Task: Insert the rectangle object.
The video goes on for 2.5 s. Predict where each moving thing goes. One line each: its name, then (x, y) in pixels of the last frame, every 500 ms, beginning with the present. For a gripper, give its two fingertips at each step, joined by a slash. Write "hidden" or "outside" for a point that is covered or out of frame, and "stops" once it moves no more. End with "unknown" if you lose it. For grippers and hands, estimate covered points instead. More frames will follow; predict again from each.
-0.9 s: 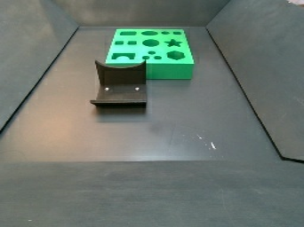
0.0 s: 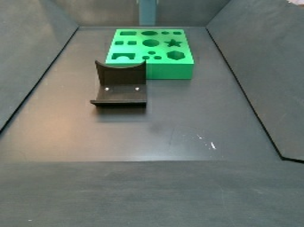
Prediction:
blue-gray rectangular block: (147, 7) (139, 14) (134, 17) (129, 17) (127, 19) (129, 25)
robot gripper: (138, 4)/(157, 4) (129, 11)/(149, 11) (124, 14)/(143, 14) (119, 15)/(138, 15) (118, 17)/(137, 17) (119, 23)/(138, 23)

